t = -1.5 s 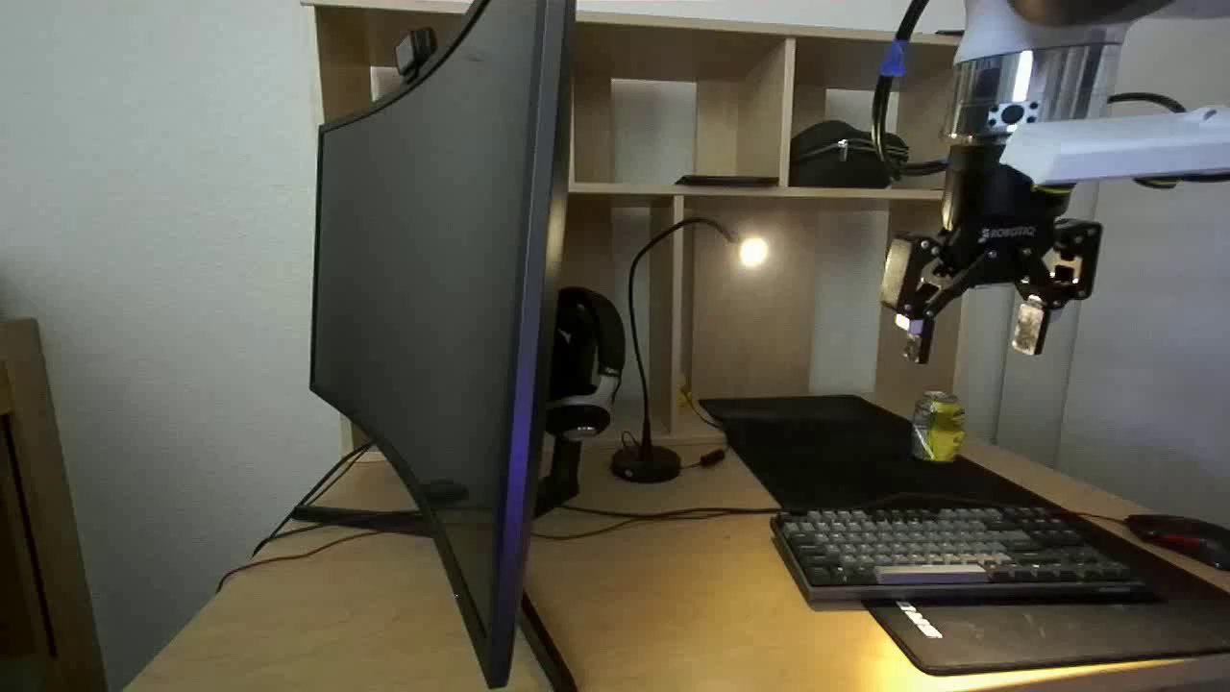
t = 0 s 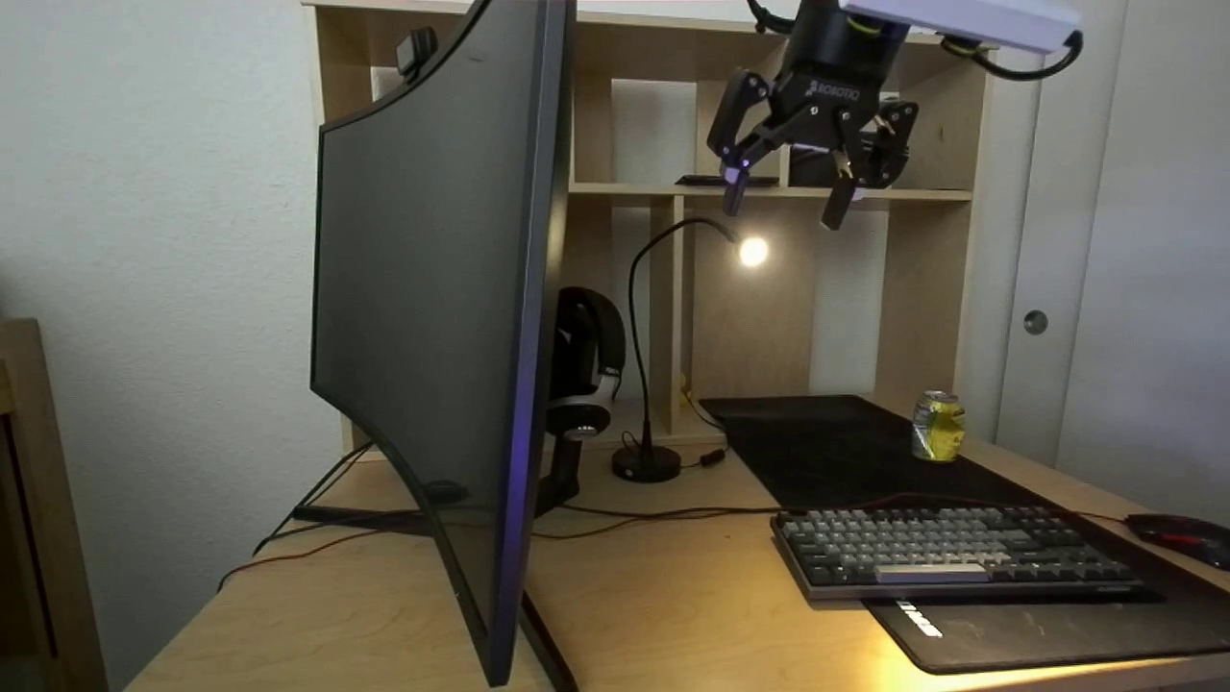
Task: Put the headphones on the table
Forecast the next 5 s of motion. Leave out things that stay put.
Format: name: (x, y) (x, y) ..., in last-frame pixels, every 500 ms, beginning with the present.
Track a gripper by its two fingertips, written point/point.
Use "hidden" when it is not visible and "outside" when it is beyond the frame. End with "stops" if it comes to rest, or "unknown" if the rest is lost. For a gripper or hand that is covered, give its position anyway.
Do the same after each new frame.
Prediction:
black and white headphones: (580, 363) (580, 363) (580, 363) (580, 363) (580, 363) (580, 363) (579, 363) (578, 362) (572, 361) (573, 327) (593, 241)
gripper: (822, 221)/(732, 210) (786, 264)/(704, 252) (691, 269)/(613, 252) (681, 265)/(608, 248) (664, 253)/(598, 245) (659, 276)/(594, 271) (638, 305)/(577, 303) (623, 332)/(576, 333) (608, 334)/(583, 336) (616, 310)/(597, 312) (635, 208)/(619, 211)

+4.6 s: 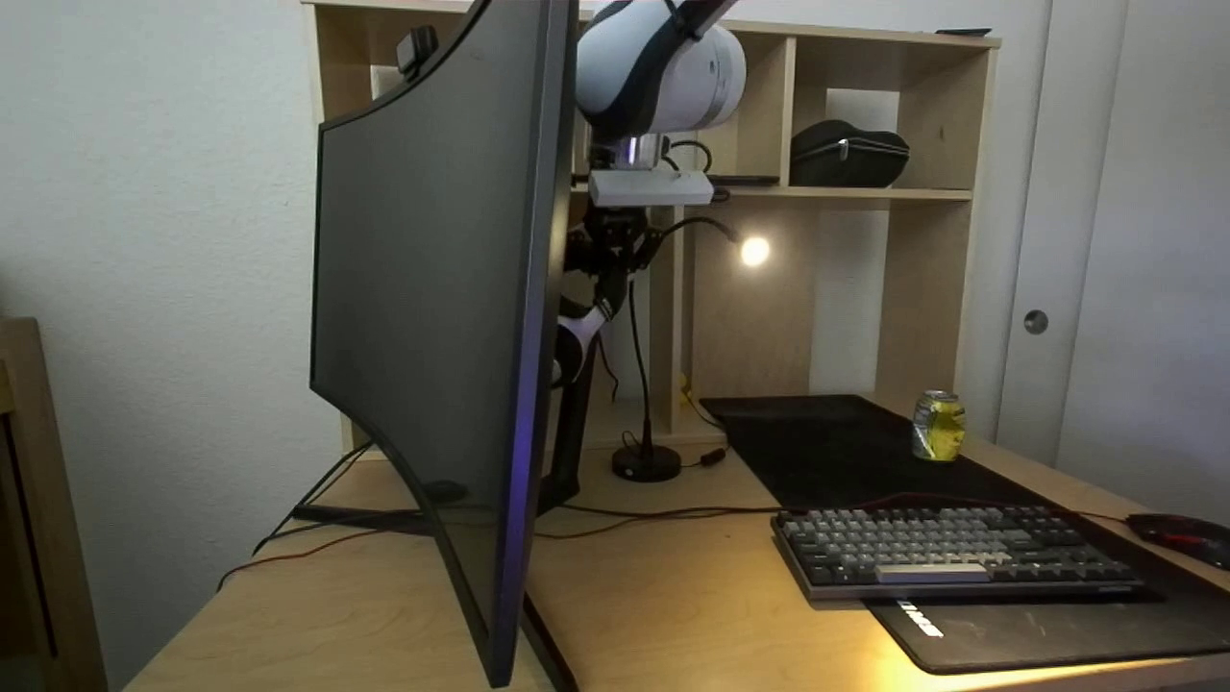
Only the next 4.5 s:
black and white headphones: (575, 317) (598, 222) (685, 125) (774, 89) (882, 167) (931, 252) (905, 304) (869, 348) (846, 378) (835, 407)
gripper: (618, 294)/(599, 296) (645, 188)/(628, 191) (742, 92)/(723, 96) (871, 70)/(850, 71) (960, 152)/(939, 153) (1026, 234)/(1003, 235) (987, 310)/(967, 311) (950, 331)/(932, 332) (901, 375)/(886, 374) (900, 390)/(886, 389)

